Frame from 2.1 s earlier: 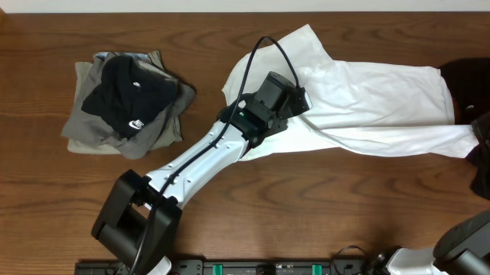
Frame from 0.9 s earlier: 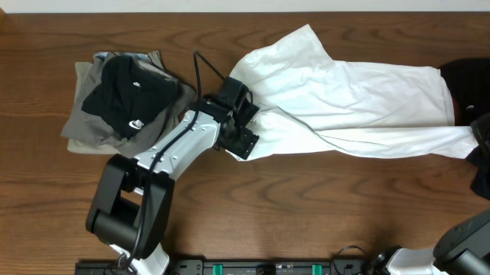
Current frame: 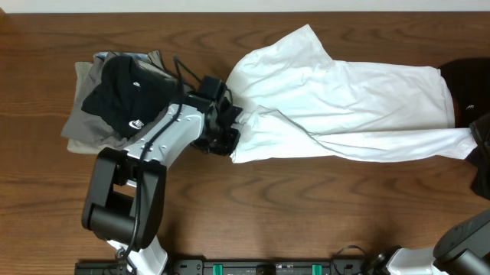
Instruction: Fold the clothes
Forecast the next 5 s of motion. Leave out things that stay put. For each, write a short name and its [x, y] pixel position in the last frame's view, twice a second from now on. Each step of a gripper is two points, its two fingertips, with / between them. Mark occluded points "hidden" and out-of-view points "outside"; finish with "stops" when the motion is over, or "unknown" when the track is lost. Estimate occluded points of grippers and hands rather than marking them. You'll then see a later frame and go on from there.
white t-shirt: [338, 106] [337, 105] [335, 106] [335, 106] [332, 107] [325, 110] [321, 112] stops
robot's left gripper: [232, 151]/[233, 151] [229, 152]/[229, 152] [231, 151]/[234, 152] [233, 150]/[246, 154] [234, 162]/[235, 162] [218, 162]/[219, 162] [217, 162]/[218, 162] [212, 158]/[222, 161] [228, 138]/[245, 146] [250, 142]/[266, 150] [262, 144]/[262, 144]
robot's right gripper: [476, 134]/[476, 134] [475, 122]/[475, 122] [447, 133]/[447, 133] [445, 135]/[445, 135] [450, 133]/[450, 133] [453, 131]/[454, 131] [436, 127]/[436, 128] [434, 120]/[440, 131] [432, 114]/[438, 125] stops

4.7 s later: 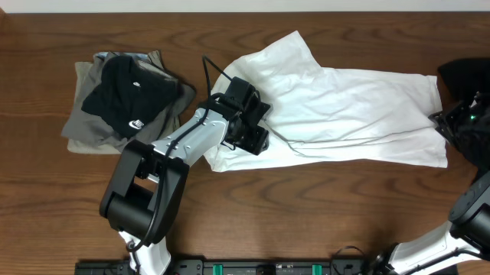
robot's left gripper: [256, 141]/[268, 147] [264, 138]/[264, 138] [266, 104]/[266, 105] [265, 109]/[265, 109] [264, 111]/[264, 111] [260, 112]/[261, 112] [256, 109]/[256, 109] [248, 104]/[258, 110] [214, 126]/[238, 137] [228, 113]/[250, 122] [241, 122]/[253, 127]
robot's right gripper: [431, 117]/[437, 127] [430, 119]/[436, 128] [431, 119]/[436, 129] [435, 136]/[443, 147] [432, 140]/[436, 146] [438, 140]/[438, 140] [451, 126]/[451, 126] [428, 116]/[430, 118] [426, 135]/[434, 151] [419, 144]/[427, 157] [419, 142]/[427, 155]

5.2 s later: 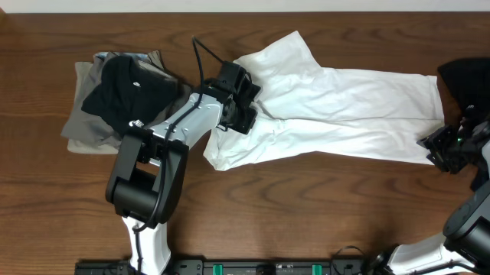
robot's left gripper: [248, 122]/[249, 122] [236, 111]/[236, 111] [237, 86]/[239, 88] [226, 90]/[249, 107] [249, 109]/[266, 123] [261, 121]/[264, 123] [272, 113]/[273, 114] [273, 98]/[292, 117] [219, 117]/[251, 132] [205, 128]/[238, 141] [186, 114]/[225, 126]
robot's right gripper: [419, 142]/[427, 155] [419, 142]/[427, 155] [419, 142]/[427, 155] [418, 142]/[427, 155] [418, 143]/[426, 156] [418, 144]/[426, 157] [418, 144]/[426, 157] [418, 144]/[426, 157] [416, 144]/[426, 159] [414, 135]/[423, 150] [437, 115]/[450, 129]

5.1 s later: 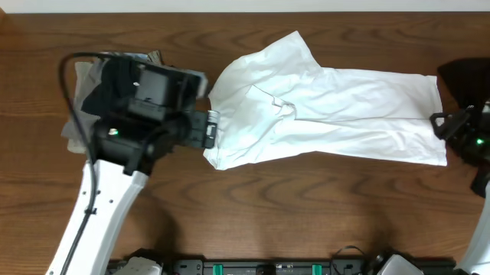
white t-shirt: [320, 109] [320, 109] [320, 109] [319, 110] [317, 111] [317, 111] [317, 111] [318, 112] [321, 116] [322, 122] [320, 125]
robot's left gripper: [176, 116]/[214, 125] [191, 140]/[220, 143] [206, 149]/[226, 151] [214, 150]/[215, 150] [212, 149]/[213, 149] [212, 149]/[213, 149] [212, 149]/[213, 149] [212, 149]/[213, 149] [212, 148]/[213, 148] [210, 145]/[211, 145] [203, 138]/[209, 139]
robot's right gripper: [431, 117]/[445, 131] [423, 136]/[439, 153] [416, 143]/[432, 161] [425, 148]/[440, 163] [424, 156]/[434, 167] [428, 157]/[433, 163] [426, 153]/[433, 161] [427, 160]/[427, 160] [453, 166]/[453, 166] [449, 180]/[449, 180] [443, 168]/[449, 175]

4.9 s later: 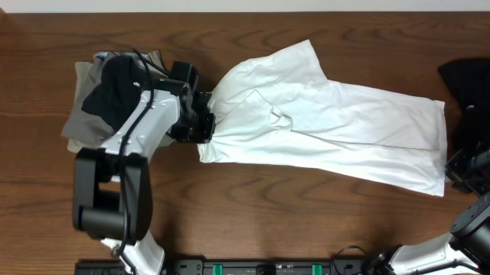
white t-shirt: [320, 125] [318, 126] [318, 126] [318, 126] [315, 129] [313, 133] [313, 138] [313, 143] stops
robot's left gripper: [206, 140]/[209, 140] [197, 130]/[214, 133] [226, 141]/[227, 142] [221, 156]/[221, 156] [215, 169]/[216, 169] [208, 178]/[209, 179] [204, 147]/[217, 151] [244, 55]/[262, 62] [287, 59]/[301, 71] [279, 63]/[291, 74] [283, 76]/[283, 76]
robot's right gripper: [446, 179]/[452, 184] [425, 130]/[432, 138] [396, 127]/[405, 133] [400, 132]/[408, 138] [420, 160]/[425, 165] [428, 193]/[428, 193] [459, 157]/[467, 168] [443, 135]/[452, 146] [439, 139]/[448, 150] [434, 147]/[441, 157] [432, 151]/[440, 160]

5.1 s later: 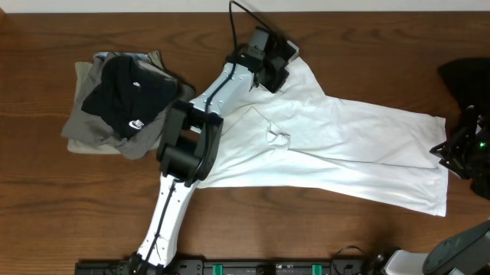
white t-shirt: [313, 144] [314, 146] [320, 154] [321, 156] [321, 156] [321, 156] [322, 155] [321, 156] [316, 162] stops
robot's left gripper: [281, 72]/[281, 73] [259, 68]/[259, 69] [243, 111]/[244, 111] [239, 125]/[240, 126] [242, 121]/[242, 121] [241, 121]/[242, 121] [242, 120]/[242, 121] [239, 126]/[240, 127] [231, 150]/[231, 150] [229, 150]/[235, 152] [229, 123]/[240, 129]
robot's right gripper: [433, 151]/[440, 160] [434, 149]/[442, 159] [437, 143]/[446, 153] [452, 120]/[463, 131] [431, 105]/[441, 114] [425, 113]/[434, 120] [433, 118]/[434, 119] [456, 124]/[457, 125] [457, 150]/[459, 152] [446, 142]/[456, 153] [430, 139]/[450, 155]

